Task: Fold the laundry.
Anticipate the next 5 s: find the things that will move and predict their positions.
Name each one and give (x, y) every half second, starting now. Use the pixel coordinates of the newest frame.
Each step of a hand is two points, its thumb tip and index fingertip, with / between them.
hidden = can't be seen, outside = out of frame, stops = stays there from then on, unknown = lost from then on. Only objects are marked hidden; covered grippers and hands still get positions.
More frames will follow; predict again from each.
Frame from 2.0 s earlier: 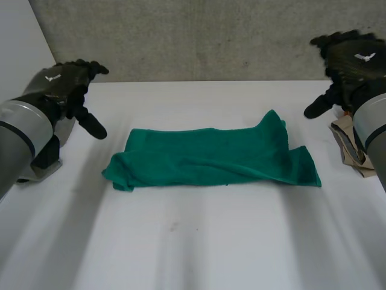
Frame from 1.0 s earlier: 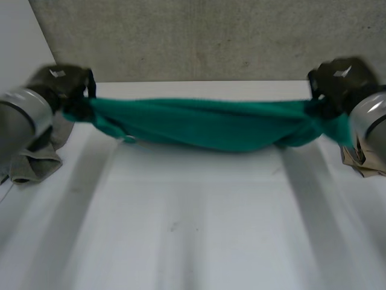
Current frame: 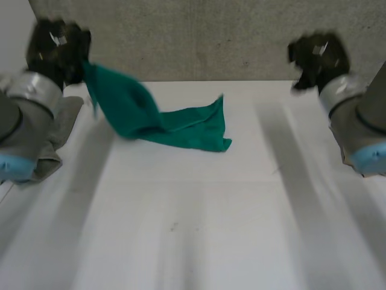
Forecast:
green towel: (154, 117) (141, 112) (135, 109) (133, 107) (151, 105) (205, 130) (200, 167) (207, 158) (225, 138) (225, 134) (212, 142)
left robot hand: (78, 80)/(86, 65) (75, 52)/(91, 31) (67, 39)/(84, 16) (54, 36)/(71, 14) (58, 53)/(73, 33) (101, 135)/(119, 101) (100, 174)/(124, 120) (91, 172)/(107, 138) (76, 144)/(84, 129) (72, 145)/(78, 138) (76, 167)/(85, 158)
right robot hand: (294, 90)/(291, 59) (230, 132)/(226, 110) (210, 130)/(204, 112) (218, 99)/(210, 81) (237, 82)/(228, 63) (278, 130)/(265, 97) (295, 163)/(270, 120) (316, 144)/(287, 114) (336, 115)/(315, 94) (336, 119)/(319, 102) (324, 143)/(307, 127)

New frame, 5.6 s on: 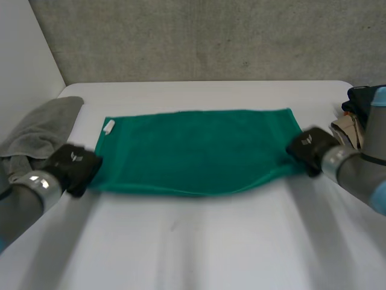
green towel: (197, 152) (207, 178) (212, 175) (212, 175) (252, 175) (222, 179) (199, 182) (185, 185) (174, 189) stops
left robot hand: (81, 193)/(92, 182) (92, 159)/(101, 148) (104, 149)/(121, 100) (106, 177)/(126, 124) (103, 178)/(122, 121) (102, 178)/(121, 118) (104, 177)/(122, 115) (109, 176)/(127, 112) (130, 176)/(143, 112) (151, 205)/(160, 150) (149, 161)/(185, 95)
right robot hand: (309, 172)/(293, 158) (318, 161)/(305, 146) (314, 140)/(297, 96) (335, 190)/(315, 153) outside outside (209, 186)/(175, 150) (209, 171)/(195, 147) (195, 184)/(174, 127) (210, 203)/(191, 157) (211, 202)/(182, 150)

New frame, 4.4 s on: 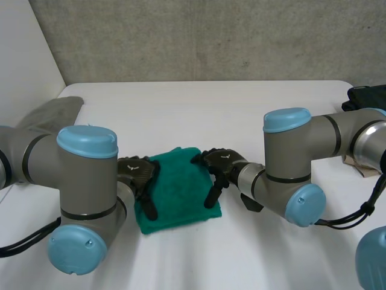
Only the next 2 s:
green towel: (175, 190) (175, 190) (175, 190) (169, 183) (192, 130)
left robot hand: (153, 218)/(157, 166) (142, 152)/(173, 87) (180, 195)/(237, 126) (173, 190)/(230, 120) (169, 167)/(216, 86)
right robot hand: (208, 205)/(192, 161) (215, 194)/(186, 140) (193, 234)/(169, 191) (189, 208)/(169, 162) (207, 132)/(194, 107)

